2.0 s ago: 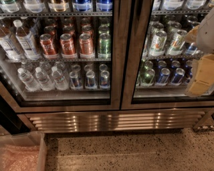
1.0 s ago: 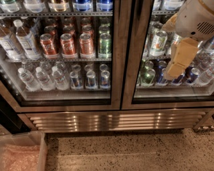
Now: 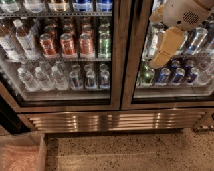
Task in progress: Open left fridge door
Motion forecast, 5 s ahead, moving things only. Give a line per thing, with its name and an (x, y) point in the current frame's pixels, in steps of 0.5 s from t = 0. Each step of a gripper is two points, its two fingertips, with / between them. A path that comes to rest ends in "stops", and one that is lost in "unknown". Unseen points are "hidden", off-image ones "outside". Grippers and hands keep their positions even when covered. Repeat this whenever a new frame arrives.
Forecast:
robot gripper with yellow fingers: (150, 19)/(152, 66) (144, 10)/(143, 58) (140, 7)/(140, 55) (137, 2)/(136, 51) (135, 3)/(134, 51) (130, 2)/(125, 49) (130, 2)/(123, 49) (130, 2)/(122, 48) (129, 3)/(121, 47) (128, 7)/(119, 37) (127, 14)/(121, 27)

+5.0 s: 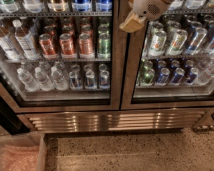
steel-framed glass fridge door: (62, 53) (62, 53) (62, 53) (62, 53) (62, 54) (63, 55) (63, 55) (63, 56) stops
robot gripper with yellow fingers: (127, 14)/(121, 27) (127, 14)/(121, 27) (127, 14)/(122, 26) (128, 14)/(122, 24) (128, 15)/(122, 26) (128, 16)/(122, 27) (127, 16)/(121, 27) (128, 17)/(122, 28) (129, 18)/(123, 30) (128, 19)/(123, 32) (128, 21)/(124, 40)

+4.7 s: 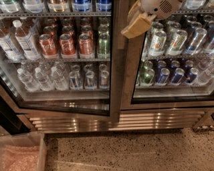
steel-framed glass fridge door: (63, 58) (63, 57) (63, 57) (62, 56) (62, 58) (62, 59) (62, 59) (62, 59) (62, 61) (62, 62) (62, 63)
robot gripper with yellow fingers: (128, 20)/(122, 33) (128, 22)/(124, 44) (129, 18)/(123, 43) (129, 14)/(122, 39) (129, 17)/(122, 37) (128, 20)/(122, 35) (128, 21)/(122, 34) (127, 23)/(122, 35) (126, 28)/(123, 39) (153, 26)/(151, 35) (180, 24)/(179, 31)

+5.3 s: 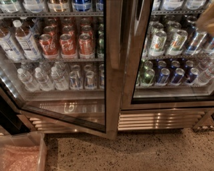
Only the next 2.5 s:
steel-framed glass fridge door: (62, 63) (60, 66) (58, 71) (44, 84) (21, 101) (7, 112)

